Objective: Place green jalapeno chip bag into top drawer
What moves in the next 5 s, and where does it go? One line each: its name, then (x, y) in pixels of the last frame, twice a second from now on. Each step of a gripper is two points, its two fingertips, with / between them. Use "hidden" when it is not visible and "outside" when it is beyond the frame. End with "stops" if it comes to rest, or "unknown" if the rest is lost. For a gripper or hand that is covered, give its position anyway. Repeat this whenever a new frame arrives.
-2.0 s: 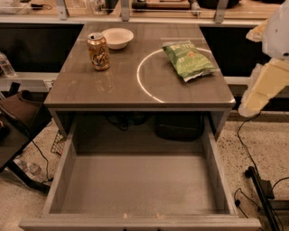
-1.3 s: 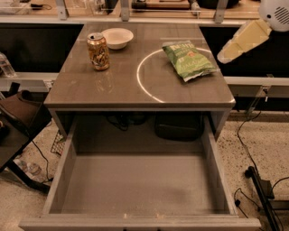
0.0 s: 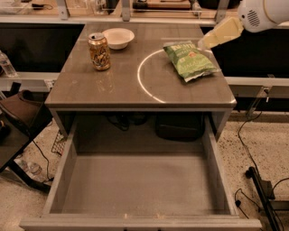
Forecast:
robot gripper with yellow fingers: (201, 45)/(215, 30) (191, 49)/(205, 34) (181, 53)/(195, 38) (179, 62)/(194, 48) (179, 67)/(192, 55) (180, 68)/(190, 58) (183, 65)/(188, 57) stops

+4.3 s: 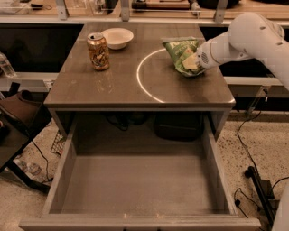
green jalapeno chip bag: (186, 56) (186, 56) (193, 49) (203, 46) (207, 47) (227, 64) (246, 91) (249, 123) (244, 135) (213, 150) (189, 158)
robot gripper with yellow fingers: (183, 64)/(189, 57) (183, 64)/(189, 57) (194, 55)/(199, 47) (205, 51)/(211, 42) (210, 52)/(215, 43) (232, 70)/(240, 60) (251, 99)/(261, 88) (255, 132)/(266, 120) (251, 143)/(261, 131) (223, 161)/(230, 147) (199, 168)/(205, 155)

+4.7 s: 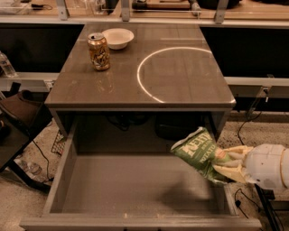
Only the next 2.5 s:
green jalapeno chip bag: (203, 156) (182, 159) (161, 162) (142, 165) (125, 163) (125, 164)
robot gripper with yellow fingers: (214, 166)/(219, 153) (192, 169)/(197, 156) (170, 172)/(175, 159) (149, 174)/(155, 162) (132, 172)/(138, 160) (133, 172)/(138, 161)

